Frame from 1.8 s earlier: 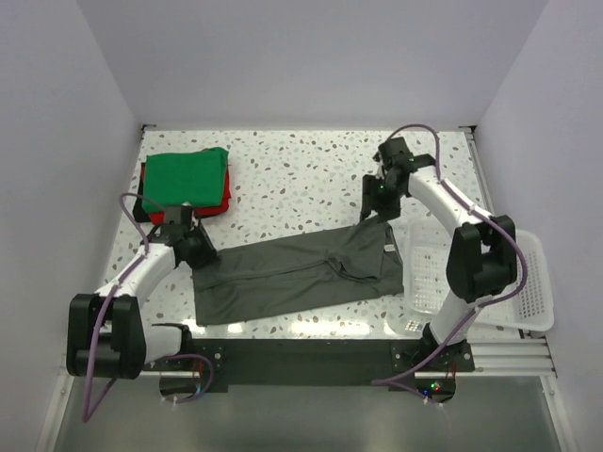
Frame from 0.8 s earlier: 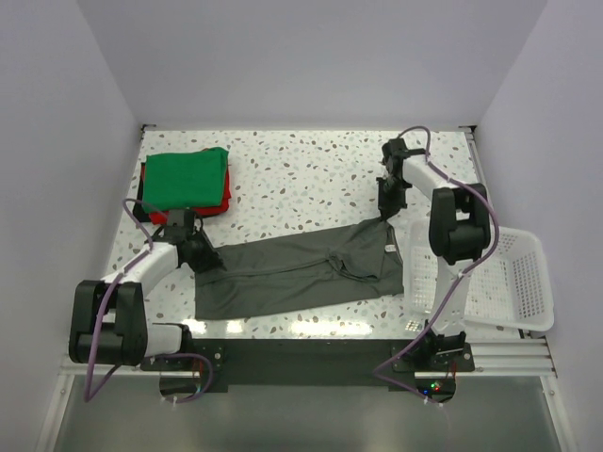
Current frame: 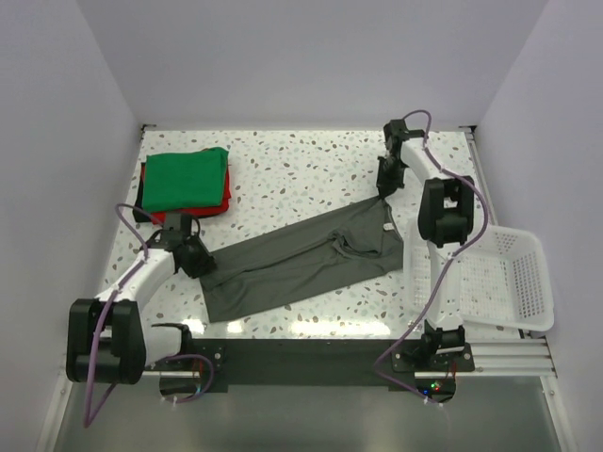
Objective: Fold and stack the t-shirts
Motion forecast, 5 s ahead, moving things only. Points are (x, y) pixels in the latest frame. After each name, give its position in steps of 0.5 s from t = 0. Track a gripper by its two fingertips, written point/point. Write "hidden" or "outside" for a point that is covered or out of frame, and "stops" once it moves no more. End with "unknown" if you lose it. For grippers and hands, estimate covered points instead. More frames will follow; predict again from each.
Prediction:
dark grey t-shirt: (305, 259) (308, 247) (308, 247) (308, 247) (310, 248) (310, 243) (311, 237) (319, 238) stops
robot's left gripper: (209, 270)/(215, 265) (211, 258)/(217, 254) (233, 255)/(239, 252) (233, 265)/(239, 263) (234, 271)/(239, 269) (245, 281)/(251, 279) (262, 293)/(267, 292) (296, 302)/(301, 301) (301, 284)/(310, 283) (274, 293)/(286, 292) (266, 306)/(277, 305)
robot's right gripper: (382, 198)/(382, 198) (361, 171)/(375, 175) (361, 155)/(383, 160) (357, 219)/(379, 224) (357, 221)/(379, 226) (349, 196)/(370, 200) (338, 182)/(359, 185) (328, 174)/(349, 177) (329, 158)/(353, 162) (327, 268)/(351, 267) (330, 319)/(351, 319)

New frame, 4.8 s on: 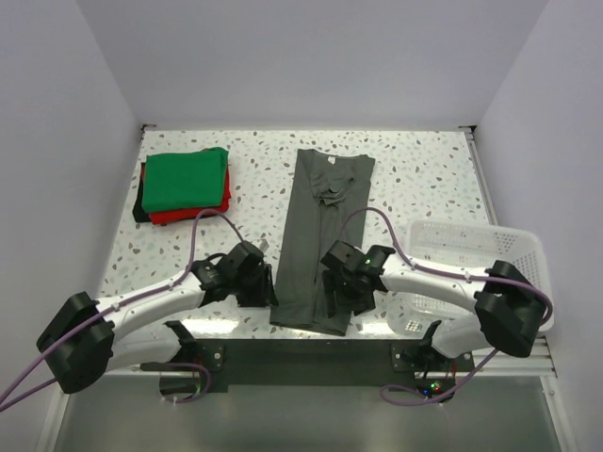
dark grey t-shirt: (323, 241) (323, 241) (323, 241) (323, 241) (324, 241) (326, 239) (326, 223) (327, 215) (328, 210) stops
robot's left gripper: (266, 304)/(277, 303) (265, 307)/(277, 307) (264, 314)/(277, 313) (271, 321)/(278, 320) (277, 322)/(277, 322) (289, 303)/(289, 303) (293, 265)/(293, 265) (295, 226)/(295, 226) (294, 206)/(298, 203) (280, 202)/(294, 197) (300, 231)/(313, 228)
robot's right gripper: (330, 314)/(353, 313) (335, 325)/(347, 326) (337, 329)/(343, 329) (338, 329)/(342, 329) (341, 329)/(341, 330) (344, 322)/(344, 322) (349, 274)/(349, 274) (357, 234)/(357, 234) (358, 216)/(361, 217) (349, 200)/(364, 203) (328, 227)/(343, 229)

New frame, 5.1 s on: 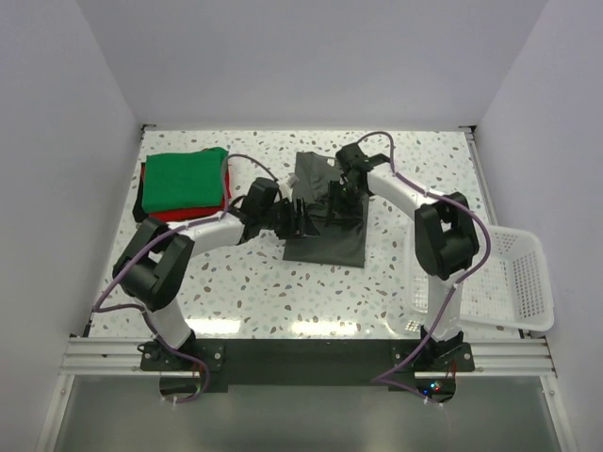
dark grey t-shirt: (328, 209) (328, 209) (327, 209) (326, 210) (326, 210) (326, 210) (326, 210) (326, 210) (326, 212) (326, 221) (326, 234)
robot's left gripper: (306, 235)/(319, 233) (307, 250)/(320, 250) (306, 250)/(319, 251) (300, 242)/(315, 243) (281, 246)/(296, 244) (274, 256)/(289, 254) (273, 260)/(286, 257) (280, 259)/(286, 258) (282, 259)/(282, 259) (276, 260)/(276, 260) (275, 257)/(275, 257)
robot's right gripper: (327, 225)/(341, 228) (326, 222)/(340, 225) (320, 189)/(334, 191) (333, 194)/(348, 198) (352, 257)/(365, 260) (353, 262)/(362, 263) (356, 267)/(362, 268) (357, 267)/(362, 268) (361, 268)/(361, 268) (368, 269)/(368, 269) (375, 266)/(375, 266)

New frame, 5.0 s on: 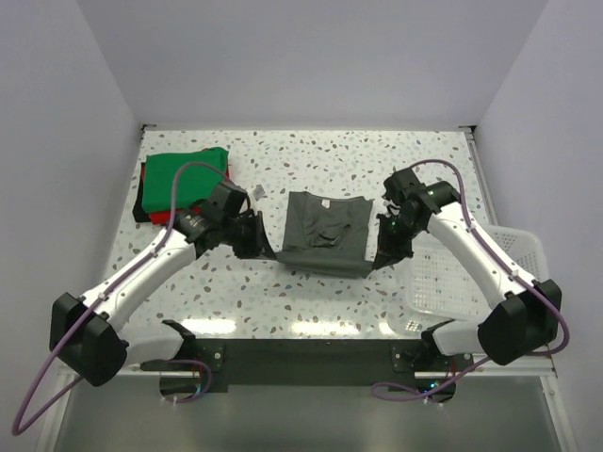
dark grey t-shirt: (326, 234) (326, 233) (327, 227) (328, 221) (328, 218) (328, 218) (328, 219) (328, 220) (328, 221) (329, 221) (321, 217)
robot's left gripper: (275, 257)/(275, 257) (281, 227)/(281, 227) (288, 204)/(288, 204) (290, 186)/(290, 186) (289, 188)/(293, 185) (281, 180)/(297, 173) (272, 222)/(288, 215) (277, 220)/(292, 214) (290, 218)/(305, 213) (314, 219)/(316, 219) (299, 213)/(300, 213)
robot's right gripper: (375, 266)/(375, 266) (374, 233)/(374, 233) (371, 206)/(371, 206) (375, 191)/(375, 191) (370, 186)/(373, 187) (363, 182)/(378, 186) (333, 232)/(347, 234) (337, 241)/(351, 243) stops

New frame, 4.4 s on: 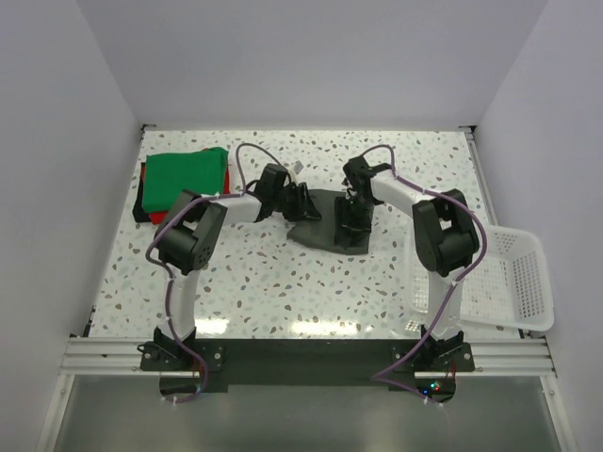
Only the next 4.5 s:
dark grey t-shirt: (330, 221) (322, 218) (295, 214) (263, 190) (226, 163) (204, 155) (195, 167) (186, 178) stops
robot's left gripper: (313, 219)/(320, 218) (306, 216)/(306, 216) (274, 205)/(274, 205) (244, 157)/(245, 157) (225, 146)/(225, 146) (203, 134)/(204, 134) (182, 147)/(183, 147) (141, 158)/(171, 159) (171, 162)/(206, 158) (250, 184)/(284, 184)
robot's right gripper: (337, 241)/(351, 243) (335, 238)/(351, 240) (339, 237)/(355, 239) (340, 235)/(357, 236) (341, 236)/(357, 237) (341, 239)/(358, 240) (343, 238)/(359, 240) (344, 239)/(364, 240) (348, 229)/(369, 231) (362, 213)/(385, 214)

